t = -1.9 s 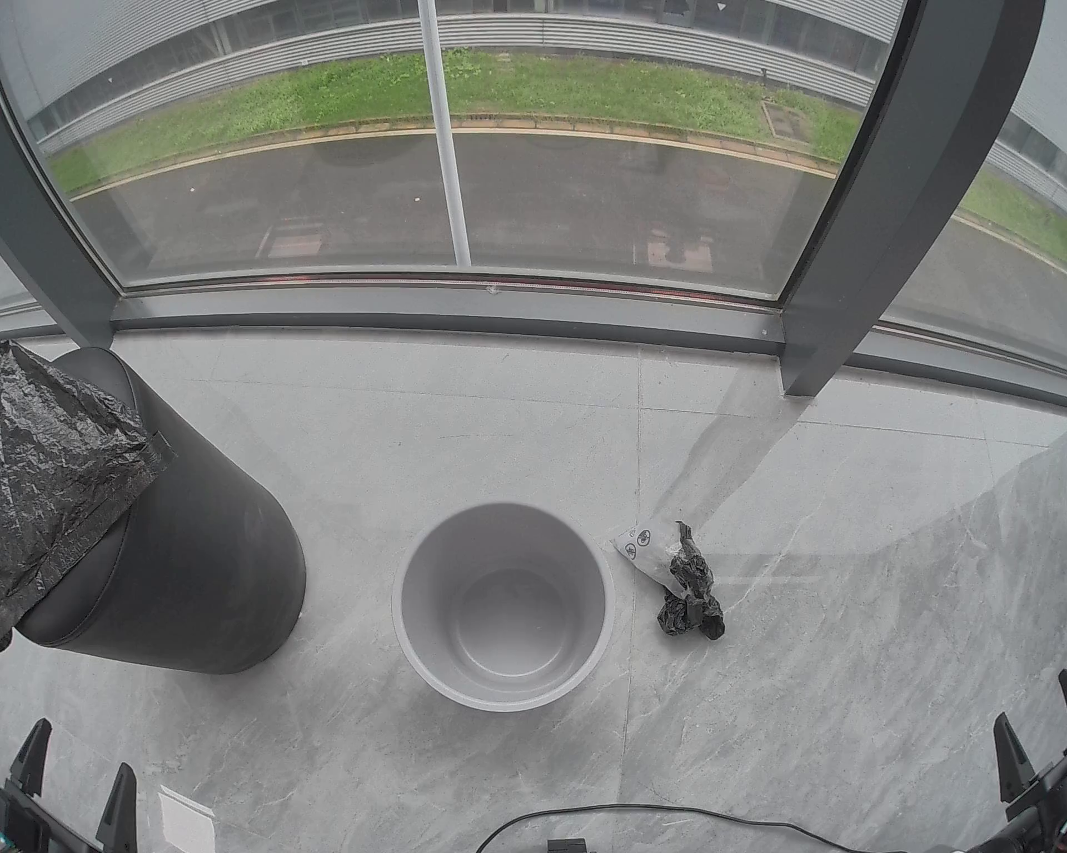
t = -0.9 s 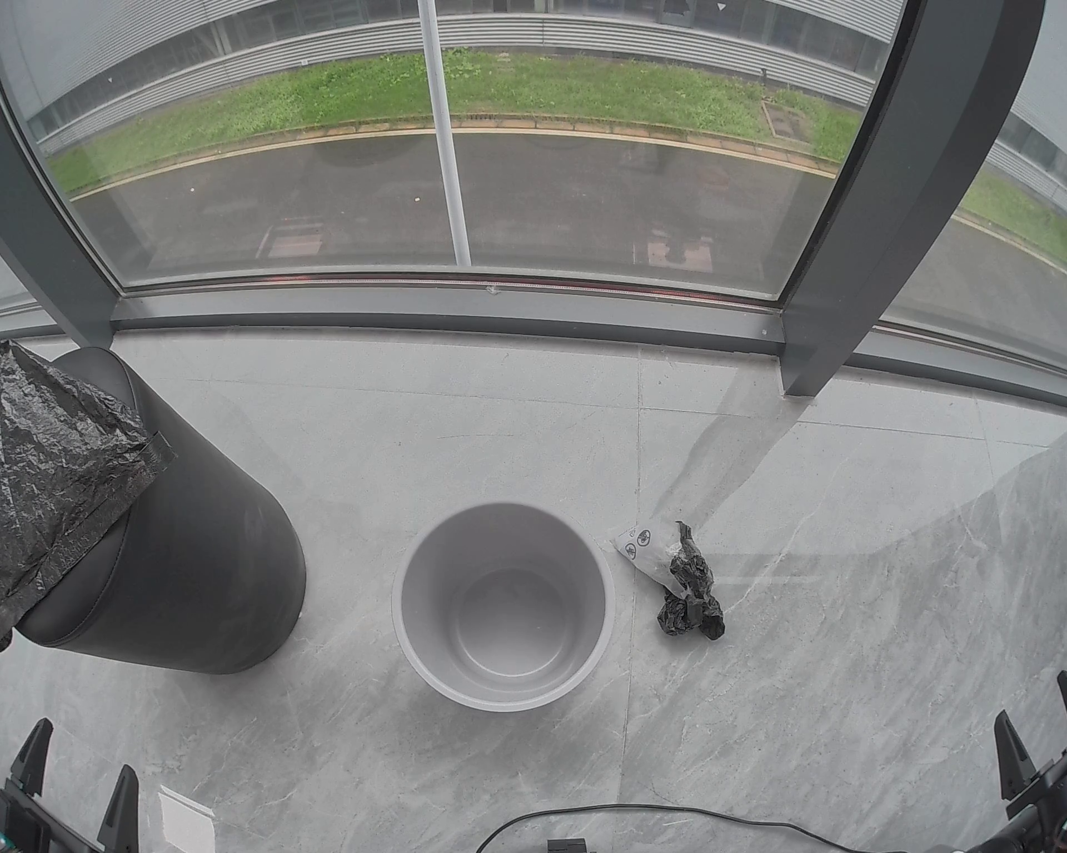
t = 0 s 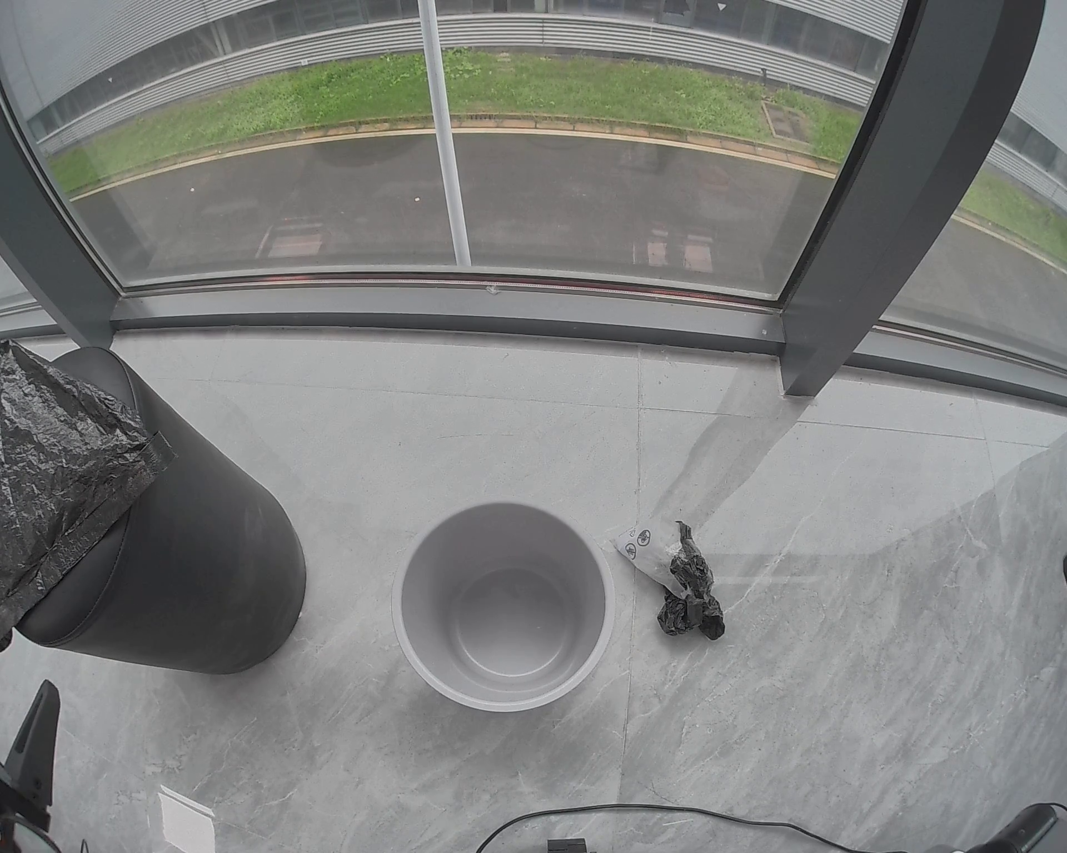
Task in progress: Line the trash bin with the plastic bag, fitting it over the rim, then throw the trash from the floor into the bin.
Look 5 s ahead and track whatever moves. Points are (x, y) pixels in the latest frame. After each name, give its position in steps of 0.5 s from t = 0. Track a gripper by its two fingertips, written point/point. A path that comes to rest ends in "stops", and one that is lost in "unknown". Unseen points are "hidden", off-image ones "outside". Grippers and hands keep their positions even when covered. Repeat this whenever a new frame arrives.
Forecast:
robot's left gripper: outside/(57, 685) (71, 543)/(158, 619) (114, 470)/(207, 518) (102, 475)/(202, 532) (98, 464)/(194, 521) (96, 442)/(183, 497) (79, 425)/(161, 481) (71, 417)/(152, 470) (78, 419)/(137, 455) (98, 431)/(102, 433) (127, 377)/(131, 377)
robot's right gripper: outside (957, 441)/(1013, 434) (888, 477)/(953, 467) (884, 484)/(951, 477) (877, 478)/(944, 476) (868, 495)/(935, 493) (864, 503)/(931, 500) (865, 502)/(932, 498) (866, 500)/(933, 497) (869, 494)/(936, 491) (873, 490)/(939, 487)

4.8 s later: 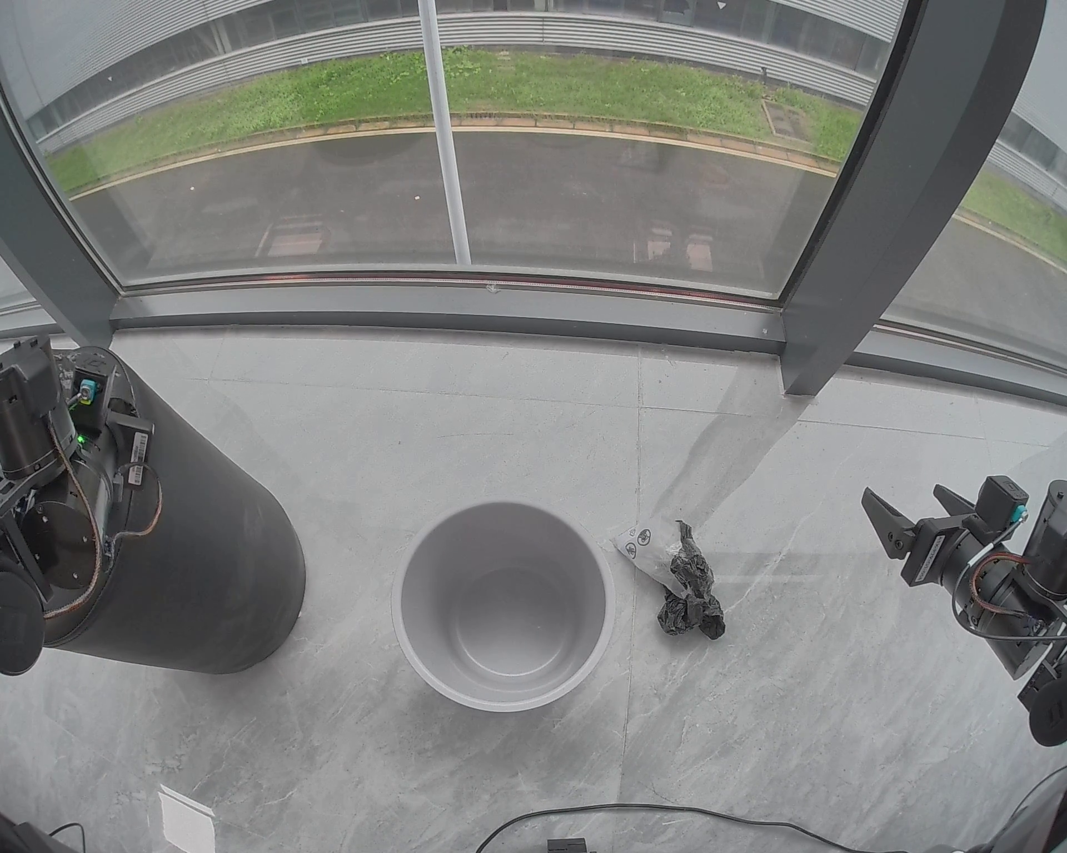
black plastic bag: (50, 467) (66, 459) (81, 451) (132, 460) (250, 460) (342, 410) (381, 355) (367, 361) (348, 353) (338, 357) (367, 458)
robot's left gripper: (108, 405)/(112, 406) (124, 362)/(127, 360) (158, 364)/(159, 359) (169, 394)/(168, 387) (278, 392)/(277, 384) (339, 271)/(338, 262) (357, 265)/(357, 257) (340, 263)/(339, 253) (316, 258)/(315, 248) (302, 260)/(301, 250) (303, 368)/(302, 360)
robot's right gripper: (871, 492)/(938, 489) (872, 490)/(938, 486) (865, 496)/(933, 490) (850, 506)/(919, 496) (732, 462)/(823, 442) (544, 521)/(659, 479) (479, 590)/(593, 539) (417, 571)/(525, 520) (403, 555)/(506, 505) (432, 545)/(440, 541) (482, 605)/(487, 602)

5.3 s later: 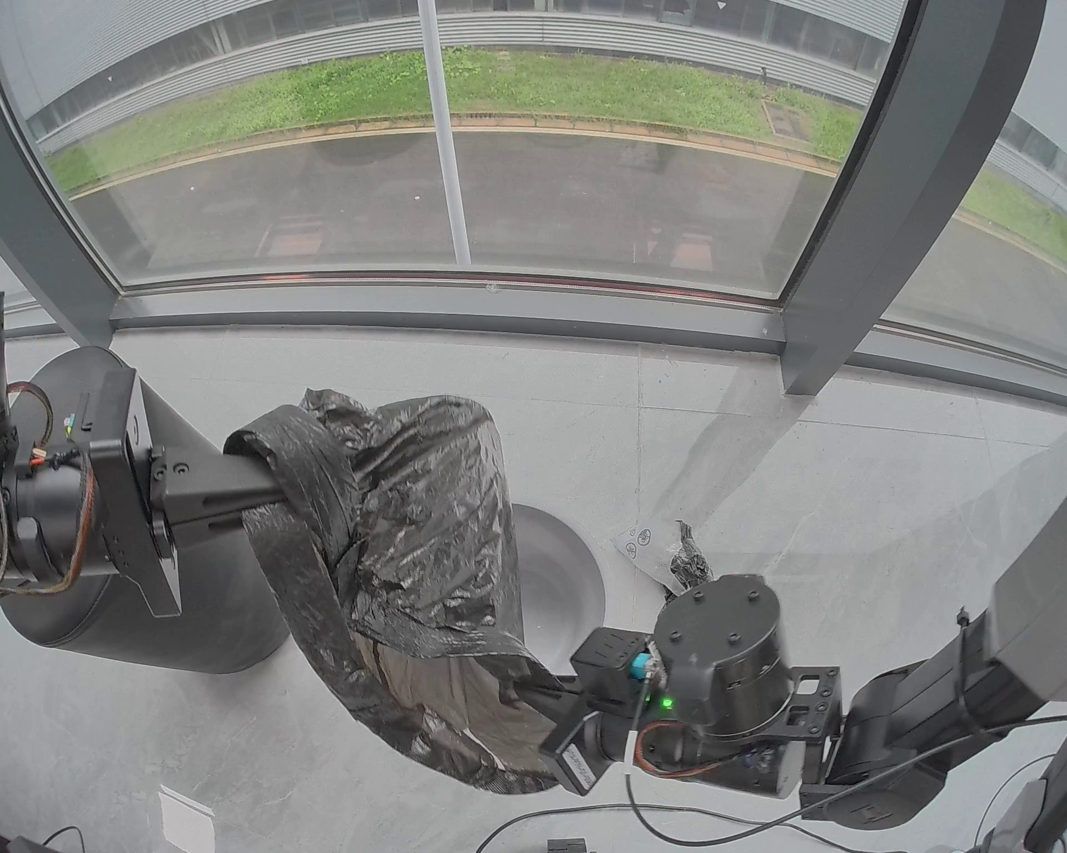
black plastic bag: (407, 581) (440, 631) (473, 680) (469, 648) (464, 615) (460, 593) (460, 607) (476, 627) (493, 639) (501, 641) (504, 639)
robot's left gripper: (320, 497)/(320, 490) (350, 610)/(350, 606) (383, 618)/(384, 614) (388, 561)/(389, 557) (379, 537)/(380, 534) (378, 532)/(379, 529) (367, 546)/(368, 542) (381, 591)/(382, 588) (402, 605)/(403, 602) (390, 612)/(392, 610) (398, 616)/(401, 614)
robot's right gripper: (520, 683)/(523, 680) (564, 749)/(566, 745) (556, 710)/(559, 707) (518, 630)/(521, 628) (512, 593)/(515, 591) (509, 591)/(512, 589) (522, 615)/(525, 613) (574, 643)/(576, 641) (607, 607)/(610, 605) (606, 590)/(608, 588) (608, 565)/(611, 563)

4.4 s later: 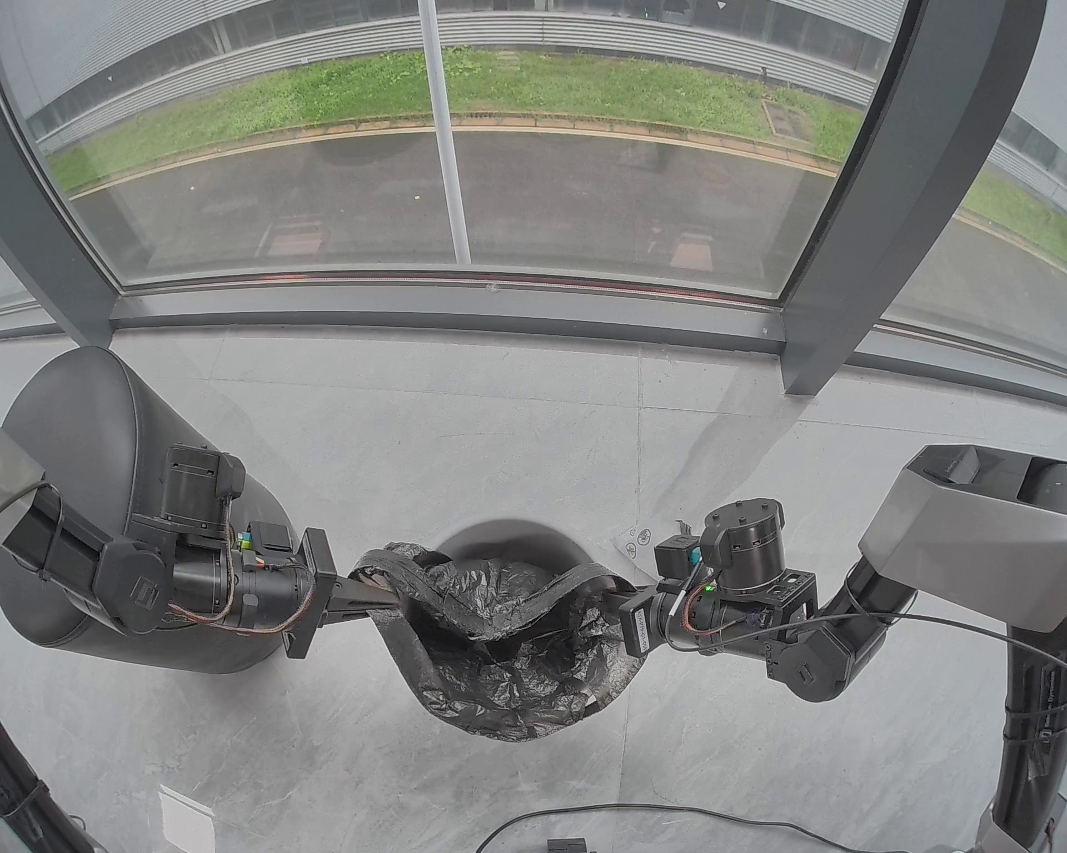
robot's left gripper: (398, 611)/(399, 608) (392, 614)/(395, 612) (402, 639)/(405, 638) (386, 652)/(389, 651) (391, 667)/(395, 666) (395, 675)/(398, 674) (399, 664)/(403, 662) (393, 652)/(396, 651) (392, 650)/(395, 648) (389, 642)/(392, 640) (389, 641)/(392, 639)
robot's right gripper: (606, 593)/(609, 591) (606, 570)/(609, 568) (613, 574)/(616, 573) (608, 586)/(611, 584) (613, 606)/(616, 604) (611, 612)/(614, 610) (611, 582)/(613, 581) (607, 576)/(610, 575) (577, 584)/(646, 550) (543, 567)/(619, 522) (482, 599)/(555, 534)

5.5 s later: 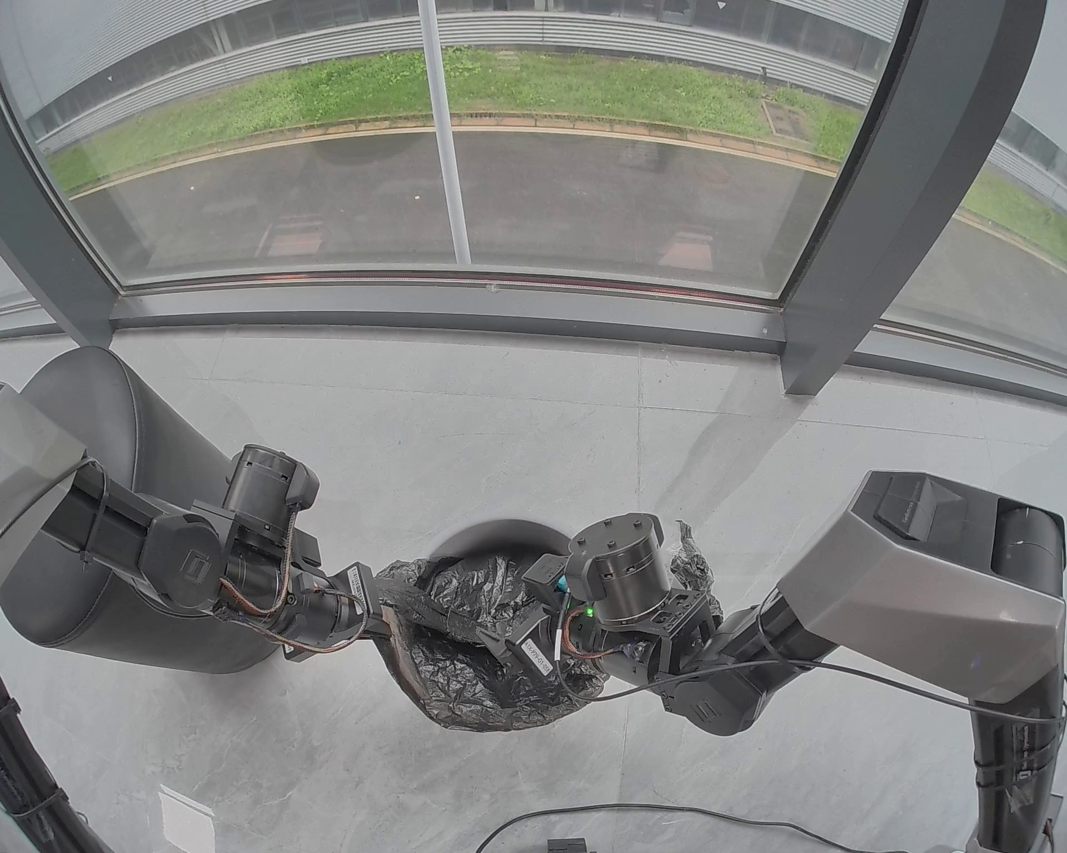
black plastic bag: (504, 636) (504, 636) (504, 636) (504, 636) (503, 634) (502, 631) (502, 621) (505, 606) (508, 599) stops
robot's left gripper: (389, 640)/(392, 639) (389, 641)/(392, 640) (388, 641)/(392, 640) (388, 642)/(391, 641) (389, 643)/(392, 641) (384, 647)/(388, 645) (377, 636)/(380, 636) (368, 617)/(371, 617) (365, 611)/(368, 610) (364, 631)/(367, 630) (346, 627)/(393, 611)
robot's right gripper: (483, 627)/(550, 563) (472, 635)/(531, 561) (461, 658)/(515, 584) (469, 643)/(523, 575) (495, 614)/(499, 609) (510, 576)/(513, 573) (539, 516)/(543, 514) (540, 479)/(544, 476) (541, 473)/(544, 471) (541, 461)/(545, 458) (548, 458)/(551, 455)

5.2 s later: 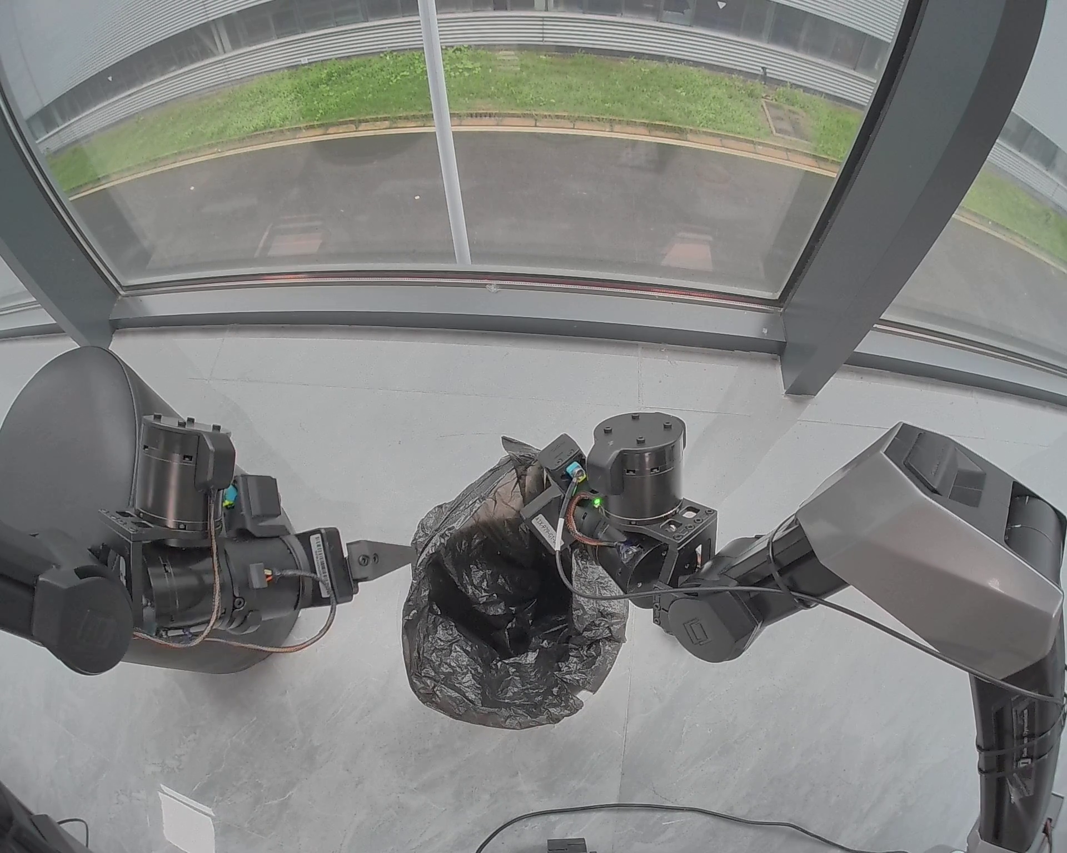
black plastic bag: (514, 593) (514, 593) (514, 593) (514, 590) (514, 590) (504, 590) (499, 592) (499, 596) (498, 601) (495, 606) (495, 610)
robot's left gripper: (336, 577)/(416, 563) (347, 532)/(432, 548) (355, 560)/(435, 579) (356, 567)/(435, 586) (357, 553)/(434, 567) (332, 530)/(407, 538) (328, 539)/(401, 546) (327, 540)/(401, 547) (326, 544)/(400, 550) (314, 554)/(384, 555) (321, 577)/(389, 573)
robot's right gripper: (549, 457)/(552, 454) (546, 456)/(549, 453) (547, 455)/(550, 453) (546, 451)/(549, 449) (544, 452)/(548, 450) (539, 454)/(543, 451) (538, 458)/(541, 456) (513, 472)/(569, 433) (529, 462)/(604, 418) (532, 461)/(606, 418) (537, 458)/(612, 416)

